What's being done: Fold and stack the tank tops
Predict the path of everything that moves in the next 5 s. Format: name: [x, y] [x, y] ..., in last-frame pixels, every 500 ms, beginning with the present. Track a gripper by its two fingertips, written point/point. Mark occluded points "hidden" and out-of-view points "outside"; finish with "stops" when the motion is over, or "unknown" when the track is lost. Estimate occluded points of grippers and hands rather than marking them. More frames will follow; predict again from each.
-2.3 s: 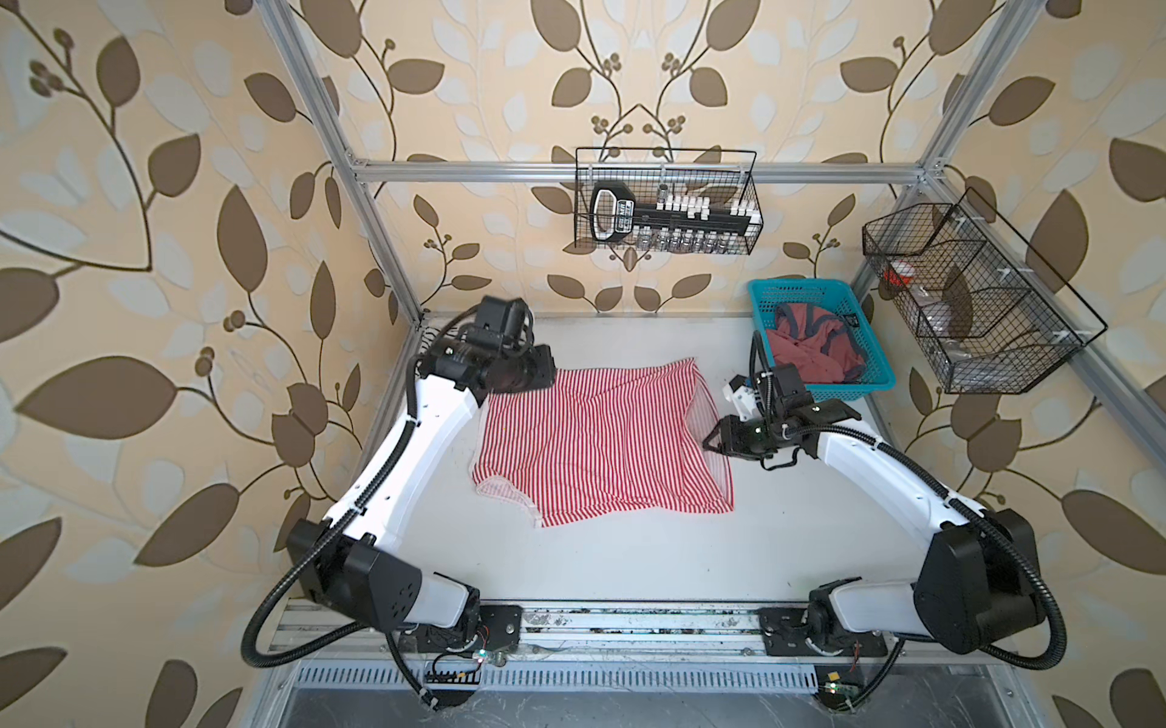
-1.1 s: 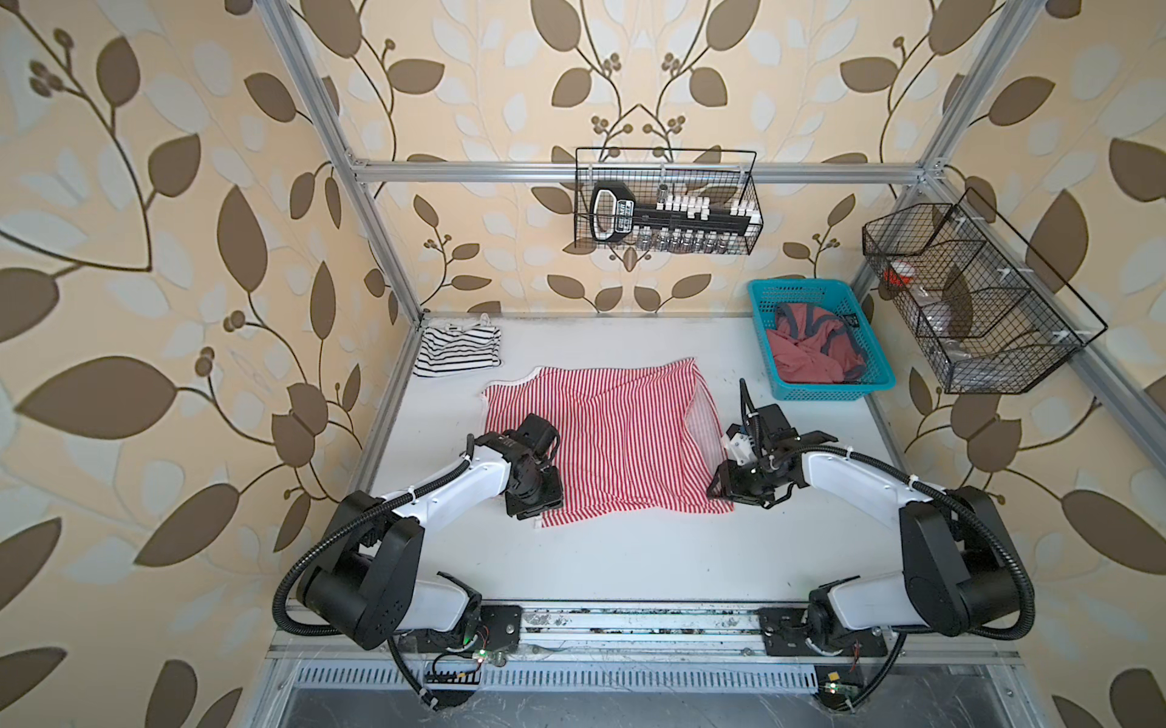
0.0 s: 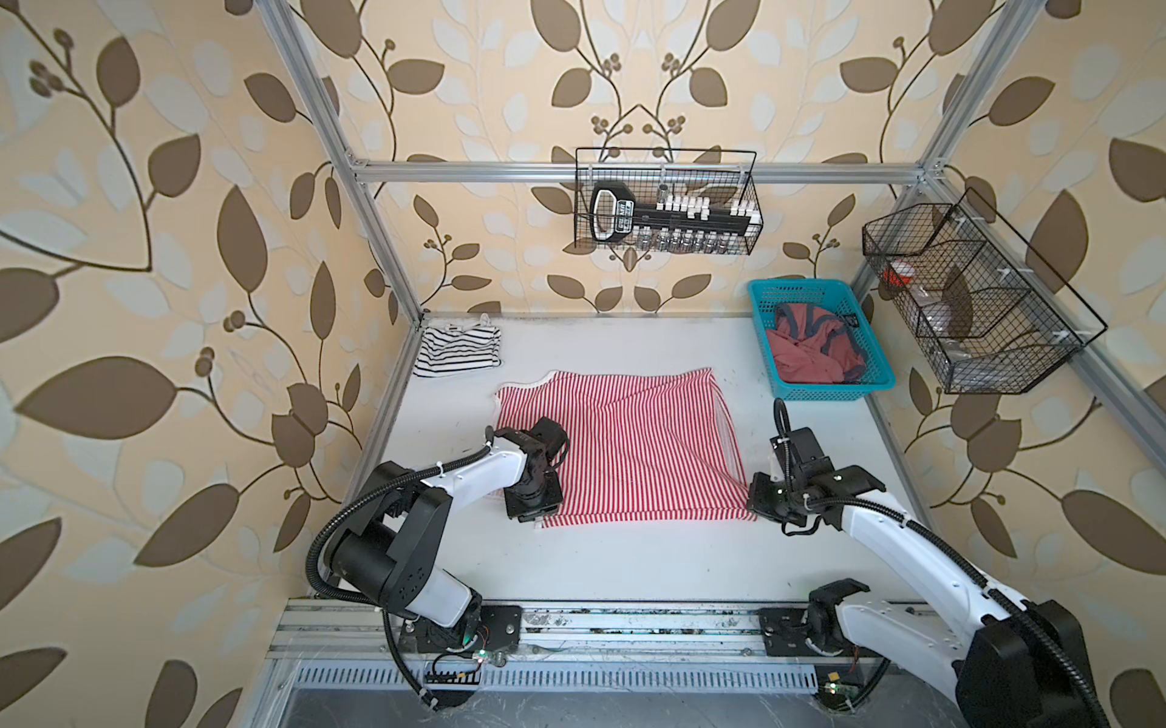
red and white striped tank top: [621, 450] [623, 454] [623, 455] [623, 455] [627, 454] [632, 453] [632, 453] [618, 437] [613, 422] stops
robot's left gripper: [533, 518]/[547, 514] [522, 491]/[545, 486] [545, 435]/[567, 434] [543, 425]/[564, 423] [536, 420]/[557, 418] [544, 388]/[564, 384] [577, 378]/[582, 377] [568, 359]/[573, 356] [558, 347]/[565, 341] [532, 337]/[543, 332] [519, 474]/[537, 470]
robot's right gripper: [751, 505]/[752, 505] [736, 472]/[754, 478] [712, 439]/[726, 444] [712, 437]/[712, 438] [730, 426]/[730, 426] [737, 437]/[753, 440] [714, 402]/[724, 404] [702, 412]/[714, 415] [695, 390]/[705, 394] [701, 396]/[716, 400] [722, 476]/[742, 478]

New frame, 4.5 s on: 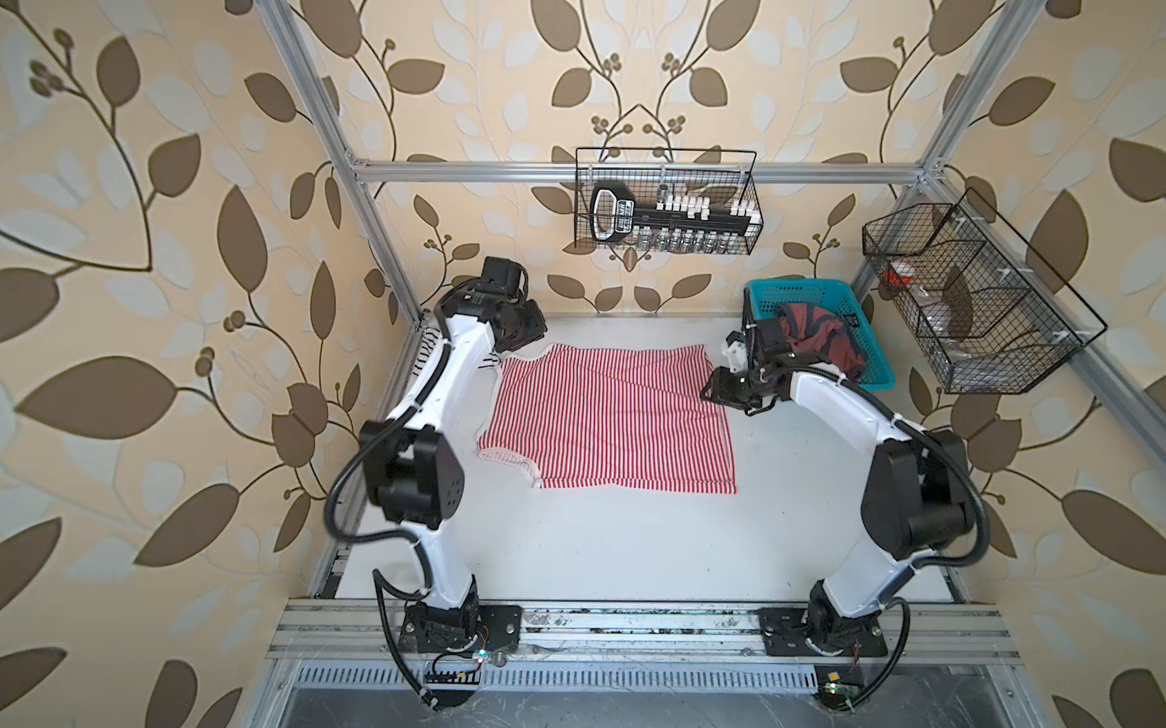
robot's left gripper: [532, 337]/[543, 332] [519, 474]/[537, 470] [526, 480]/[545, 474] [529, 485]/[545, 479] [537, 488]/[538, 488] [538, 467]/[539, 467] [545, 434]/[546, 434] [549, 422]/[549, 422] [546, 412]/[556, 411] [530, 402]/[551, 397] [553, 441]/[566, 436]
robot's right gripper: [701, 396]/[716, 400] [722, 476]/[742, 478] [726, 488]/[746, 492] [726, 488]/[735, 491] [735, 496]/[736, 496] [743, 480]/[743, 480] [738, 442]/[739, 442] [732, 425]/[732, 425] [727, 409]/[728, 409] [725, 402]/[742, 407] [709, 434]/[718, 436]

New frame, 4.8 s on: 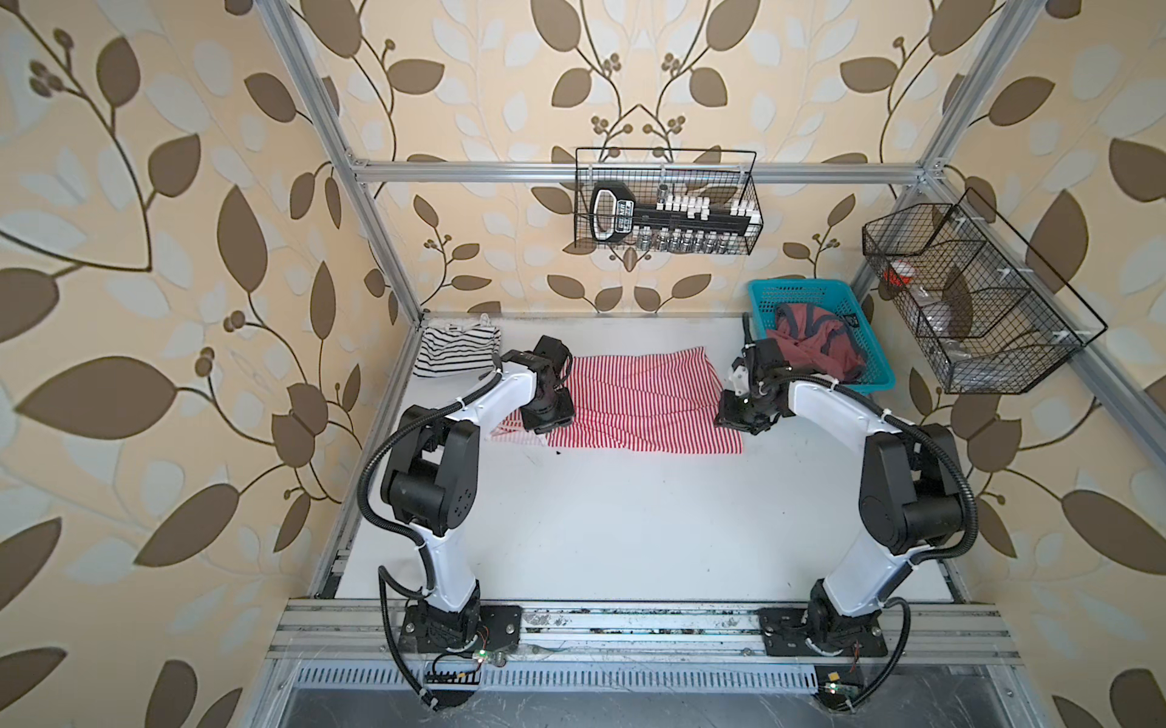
red and white striped tank top: [623, 402] [624, 407] [625, 412] [624, 429] [623, 437] stops
robot's left gripper: [550, 428]/[563, 424] [551, 442]/[566, 436] [542, 453]/[559, 446] [532, 478]/[552, 472] [530, 385]/[553, 378] [541, 385]/[560, 378] [546, 380]/[564, 373] [552, 380]/[561, 376] stops
robot's right gripper: [717, 422]/[724, 423] [712, 438]/[720, 440] [719, 445]/[726, 447] [721, 473]/[732, 475] [719, 379]/[733, 382] [711, 370]/[724, 374] [708, 371]/[721, 376] [707, 371]/[719, 375] [710, 372]/[713, 373] [713, 374]/[714, 374] [723, 382]/[723, 382]

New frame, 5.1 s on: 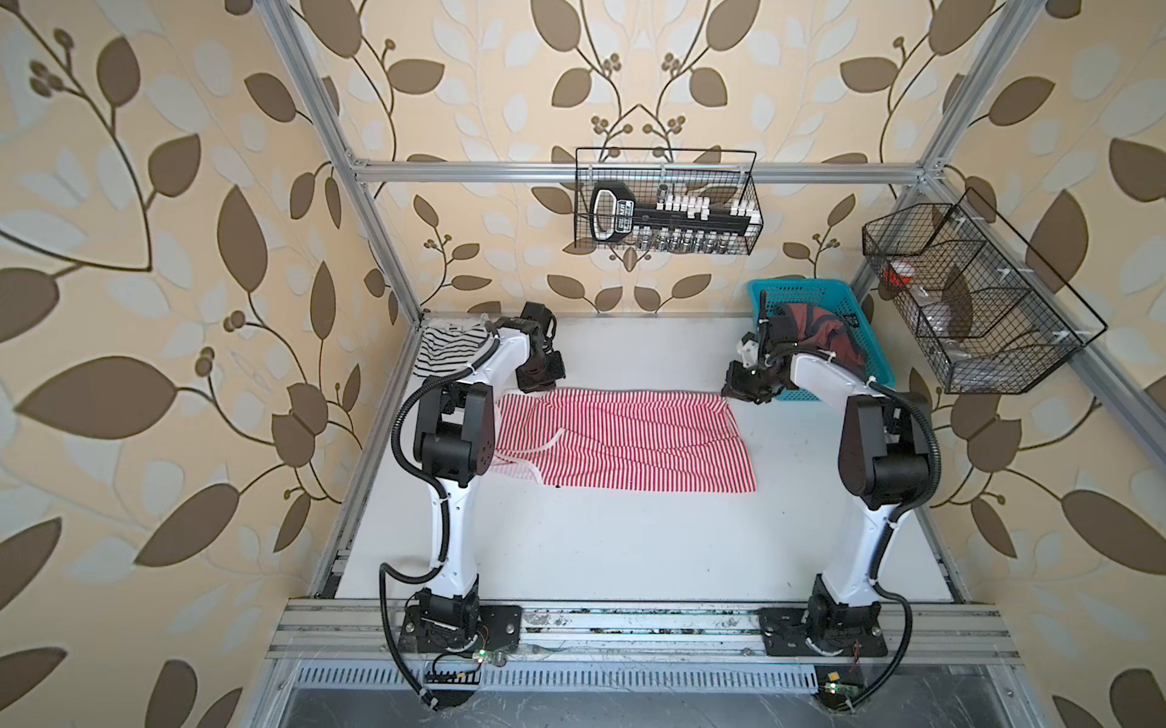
red and white striped tank top: [623, 440] [623, 443] [623, 447] [623, 450] [624, 452] [625, 454] [624, 456] [623, 458] [625, 458] [635, 462] [640, 468]
robot's left gripper: [553, 387]/[554, 387] [554, 405]/[555, 405] [539, 428]/[554, 424] [555, 403]/[571, 399] [563, 425]/[575, 422] [563, 432]/[573, 429] [557, 448]/[564, 446] [551, 442]/[562, 438] [555, 433]/[564, 431] [569, 413]/[576, 412] [615, 385]/[615, 385]
robot's right gripper: [723, 391]/[723, 392] [728, 410]/[728, 410] [732, 435]/[742, 437] [712, 419]/[724, 422] [698, 431]/[704, 432] [703, 448]/[707, 449] [715, 457]/[718, 458] [717, 451]/[721, 452] [703, 437]/[708, 438] [712, 477]/[714, 477] [689, 522]/[694, 523]

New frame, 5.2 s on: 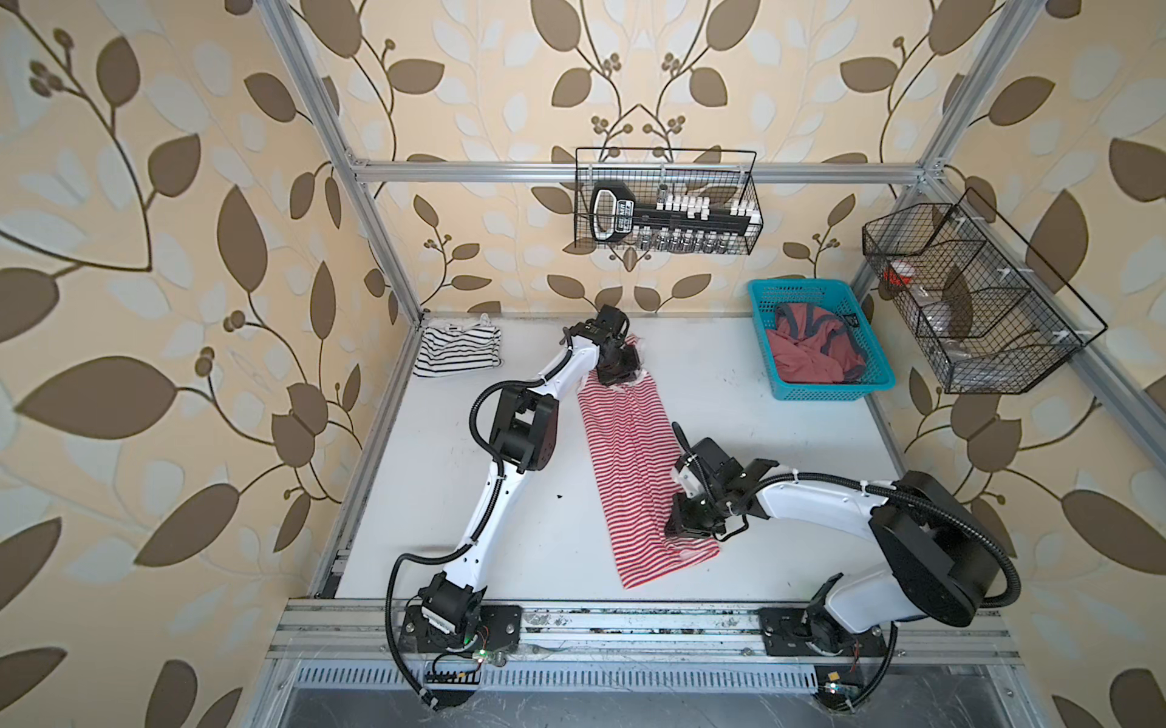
robot's left gripper: [634, 378]/[635, 378] [654, 366]/[654, 365] [648, 360]/[655, 356] [623, 331]/[633, 328] [566, 483]/[586, 481] [564, 537]/[590, 532] [582, 547]/[607, 538] [589, 554]/[609, 546] [578, 567]/[602, 556] [587, 570]/[606, 559] [590, 570]/[590, 570]
robot's right gripper: [667, 535]/[673, 535] [640, 530]/[646, 532] [635, 524]/[642, 526] [642, 499]/[657, 500] [683, 541]/[705, 540] [673, 538]/[694, 539] [672, 546]/[688, 548] [672, 549]/[684, 551] [669, 548]/[685, 550] [674, 547]/[682, 548] [680, 558]/[680, 558]

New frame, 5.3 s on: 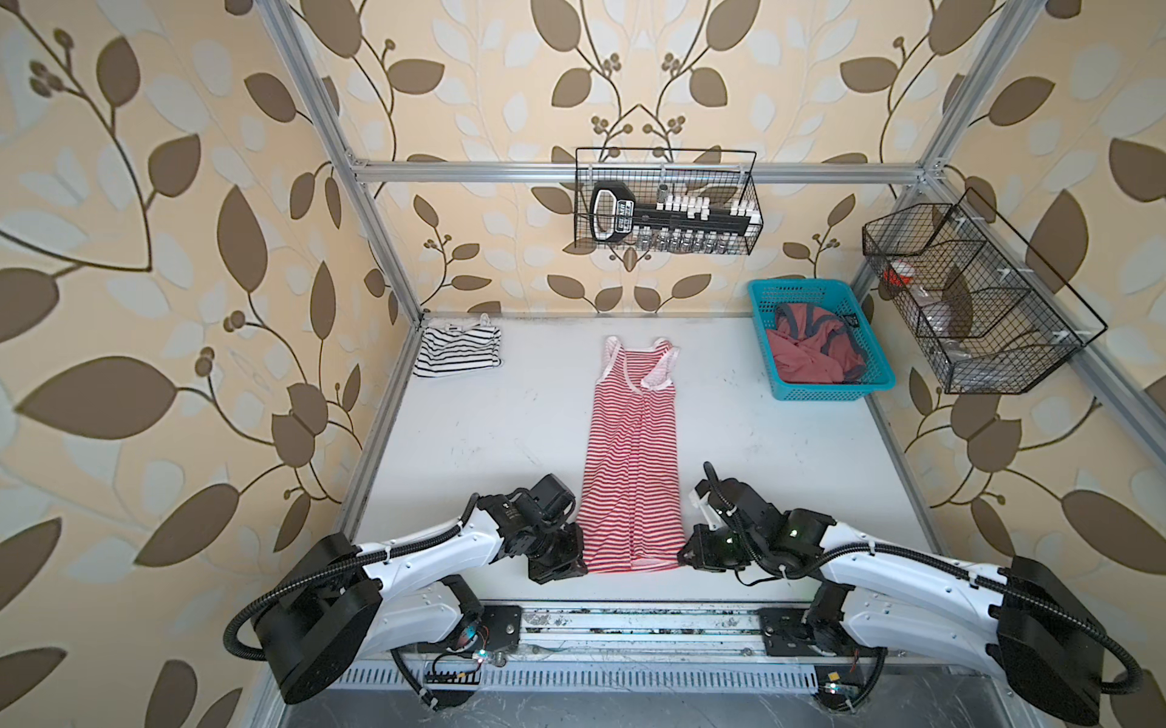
red and white striped tank top: [634, 464] [636, 445] [637, 425] [638, 409] stops
robot's left gripper: [583, 570]/[584, 569] [595, 520]/[595, 520] [601, 457]/[601, 457] [602, 424]/[602, 424] [605, 406]/[605, 406] [605, 403]/[607, 402] [599, 397]/[610, 390] [593, 378]/[604, 369] [571, 424]/[585, 417] [585, 458]/[602, 451] [592, 462]/[606, 454]
robot's right gripper: [680, 558]/[680, 558] [680, 517]/[681, 517] [683, 470]/[684, 471] [681, 432]/[682, 432] [677, 418]/[677, 419] [673, 413]/[674, 413] [669, 398]/[677, 404] [682, 382]/[690, 391] [676, 412]/[689, 419] [683, 453]/[698, 460] [678, 454]/[690, 460]

